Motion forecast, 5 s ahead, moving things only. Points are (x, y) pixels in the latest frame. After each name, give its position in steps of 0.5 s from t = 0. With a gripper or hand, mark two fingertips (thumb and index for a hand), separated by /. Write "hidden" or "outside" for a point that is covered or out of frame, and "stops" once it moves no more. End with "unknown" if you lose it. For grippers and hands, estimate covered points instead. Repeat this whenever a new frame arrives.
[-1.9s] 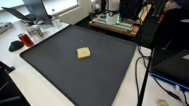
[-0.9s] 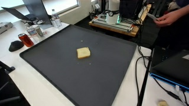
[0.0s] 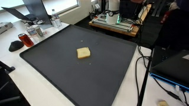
person's hand: outside outside outside (154, 14)/(150, 17) outside (152, 9)/(147, 12) outside outside outside outside outside
gripper: outside outside outside outside outside outside (88, 7)/(88, 6) stops

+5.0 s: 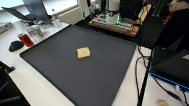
white plastic scraper with markers: (86, 8) (85, 9) (82, 12) (84, 25) (85, 36) (85, 38) (85, 41) (85, 41) (92, 44) (95, 50) (96, 53)
gripper: (87, 6)/(88, 6) (87, 6)/(88, 6) (85, 12)/(85, 12) (88, 27)/(88, 28) (89, 33)/(89, 34) (89, 34)/(89, 35) (89, 39)/(89, 39) (87, 37)/(88, 37) (94, 40)/(95, 41) (98, 46)/(99, 46) (98, 49)/(99, 50)

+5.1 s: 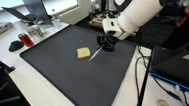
white plastic scraper with markers: (96, 53) (86, 54) (75, 54) (67, 53) (62, 48) (66, 40) (70, 34) (76, 32) (81, 30) (84, 34) (87, 38)
gripper: (98, 50)/(99, 50) (96, 51)/(96, 51) (83, 51)/(83, 52) (71, 50)/(72, 51) (68, 46)/(69, 46) (70, 38)/(70, 38) (76, 32)/(76, 32) (81, 31)/(81, 31) (86, 30)/(86, 30) (89, 30)/(90, 30) (92, 35)/(93, 36)

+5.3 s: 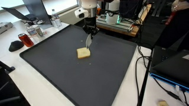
white plastic scraper with markers: (89, 41) (85, 45) (83, 47) (83, 48) (84, 49) (84, 49) (83, 49) (83, 49) (84, 48) (85, 46) (86, 46)
person's hand: outside outside outside outside outside outside (172, 8)/(173, 12) (172, 4)/(174, 7) (173, 1)/(175, 4) (173, 1)/(174, 4) (175, 6)/(177, 10)
gripper: (91, 39)/(92, 39) (88, 42)/(88, 42) (86, 44)/(87, 44) (86, 45)/(87, 46) (86, 46)/(87, 46) (87, 46)/(87, 46) (87, 46)/(87, 46) (86, 46)/(87, 46) (87, 45)/(87, 45) (88, 44)/(88, 44) (88, 43)/(89, 43)

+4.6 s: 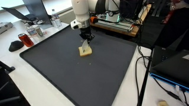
slice of bread: (85, 51) (85, 51) (85, 51) (86, 50) (88, 48) stops
white plastic scraper with markers: (85, 46) (86, 46) (85, 46) (86, 45) (88, 42) (88, 39) (88, 36) (88, 33) (90, 34) (92, 37) (95, 42)
person's hand: (172, 1)/(174, 4) (175, 6)/(178, 11) (175, 3)/(177, 6) outside outside outside outside outside outside outside outside
gripper: (88, 43)/(88, 43) (88, 43)/(89, 43) (88, 43)/(89, 43) (89, 42)/(89, 42) (91, 39)/(91, 39) (92, 34)/(93, 35) (89, 30)/(89, 30) (90, 30)/(91, 30) (92, 30)/(92, 31) (93, 34)/(94, 34) (97, 37)/(97, 38)

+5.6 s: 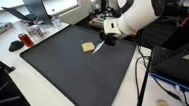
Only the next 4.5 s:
white plastic scraper with markers: (98, 47) (91, 47) (83, 47) (75, 42) (69, 37) (69, 32) (72, 30) (75, 27) (78, 24) (80, 22)
gripper: (101, 42)/(101, 43) (97, 43)/(98, 44) (87, 43)/(87, 44) (78, 40)/(79, 40) (74, 35)/(75, 35) (75, 32)/(75, 32) (78, 30)/(78, 30) (80, 27)/(80, 27) (83, 25)/(84, 25) (86, 22)/(87, 22)

